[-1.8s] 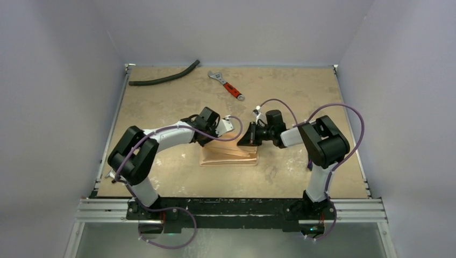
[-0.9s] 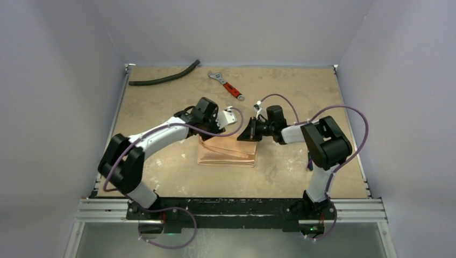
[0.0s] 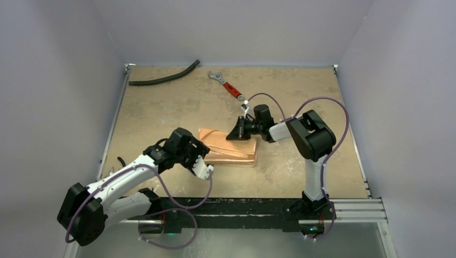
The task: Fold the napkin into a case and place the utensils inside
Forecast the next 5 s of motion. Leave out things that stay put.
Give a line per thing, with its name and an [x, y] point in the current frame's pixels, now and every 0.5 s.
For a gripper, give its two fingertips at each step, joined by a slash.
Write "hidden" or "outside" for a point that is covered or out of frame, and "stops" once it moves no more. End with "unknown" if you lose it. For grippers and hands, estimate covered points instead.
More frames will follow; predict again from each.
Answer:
robot's left gripper: [203, 143]/[196, 156] [205, 155]/[196, 165] [206, 156]/[200, 162] [206, 155]/[205, 155] [209, 149]/[209, 150] [208, 143]/[197, 160] [205, 62]/[214, 84] [199, 128]/[197, 147] [203, 150]/[195, 164] [210, 149]/[202, 159] [211, 150]/[205, 157]
robot's right gripper: [227, 138]/[227, 138] [226, 133]/[226, 133] [215, 142]/[215, 142] [215, 146]/[215, 146] [216, 141]/[216, 141] [216, 144]/[217, 144] stops

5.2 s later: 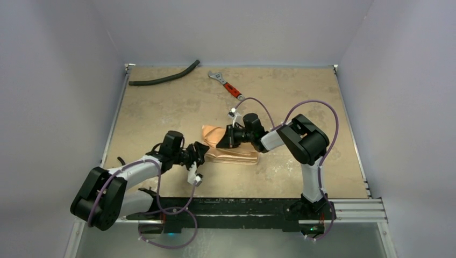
robot's left gripper: [209, 148]/[206, 154] [203, 152]/[199, 157] [197, 160]/[196, 161] [203, 155]/[202, 156] [208, 156]/[206, 158] [209, 156]/[207, 159] [211, 152]/[205, 159] [212, 154]/[209, 157] [210, 157]/[210, 157] stops
robot's right gripper: [216, 146]/[216, 146] [216, 146]/[216, 146] [216, 147]/[216, 147] [216, 147]/[216, 147] [216, 147]/[216, 147] [216, 148]/[216, 148] [216, 148]/[216, 148] [216, 148]/[216, 148] [216, 148]/[216, 148] [217, 145]/[221, 141] [216, 164]/[222, 148]

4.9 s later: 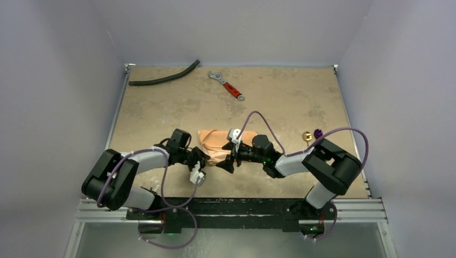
robot's left gripper: [210, 158]/[210, 159] [210, 158]/[210, 159] [210, 158]/[210, 159] [210, 157]/[210, 158] [210, 153]/[206, 158] [201, 148]/[197, 156] [201, 124]/[203, 133] [206, 137]/[207, 146] [203, 138]/[205, 146] [203, 141]/[205, 147] [201, 142]/[203, 147]
robot's right gripper: [216, 163]/[222, 147] [211, 170]/[216, 152] [209, 160]/[214, 146] [210, 157]/[210, 156] [209, 161]/[209, 161] [208, 164]/[208, 164] [208, 166]/[208, 166] stops

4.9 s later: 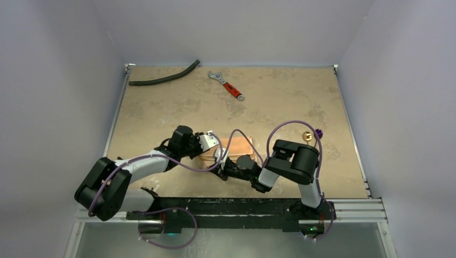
robot's right gripper: [207, 168]/[207, 168] [207, 167]/[207, 167] [207, 164]/[207, 164] [207, 157]/[207, 157] [211, 156]/[211, 156] [211, 155]/[211, 155] [210, 154]/[210, 154] [210, 152]/[210, 152] [209, 150]/[209, 150] [208, 149]/[208, 149] [205, 148]/[205, 148]

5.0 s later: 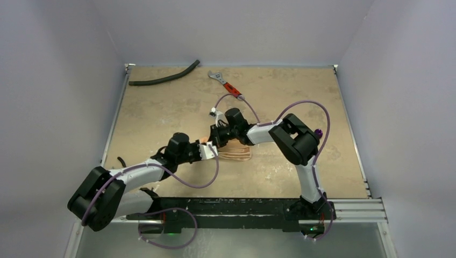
robot's left gripper: [205, 148]/[205, 149] [202, 148]/[202, 149] [202, 149]/[202, 150] [200, 152]/[200, 153] [199, 152]/[199, 153] [198, 153]/[198, 154] [198, 154]/[198, 155] [198, 154]/[198, 154] [199, 154]/[198, 156] [199, 154]/[198, 159] [205, 149]/[204, 155]
robot's right gripper: [205, 149]/[205, 149] [202, 147]/[209, 142] [214, 142]/[225, 132] [231, 123]/[247, 111] [241, 138]/[250, 119] [236, 169]/[236, 149] [231, 163]/[231, 151] [232, 160]/[232, 160] [232, 162]/[232, 162] stops

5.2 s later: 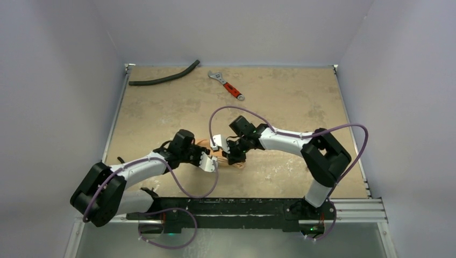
peach cloth napkin: [220, 153] [220, 151] [218, 153] [218, 155] [217, 155] [217, 156] [216, 157] [215, 161] stops
robot's left gripper: [205, 150]/[204, 154] [205, 148]/[205, 150] [205, 147]/[204, 151] [211, 139]/[211, 142] [216, 141]/[216, 143] [216, 149]/[215, 151] [215, 153]/[215, 154] [213, 159]/[213, 160] [213, 161]/[212, 162] [213, 160]/[213, 161] [216, 149]/[216, 151]

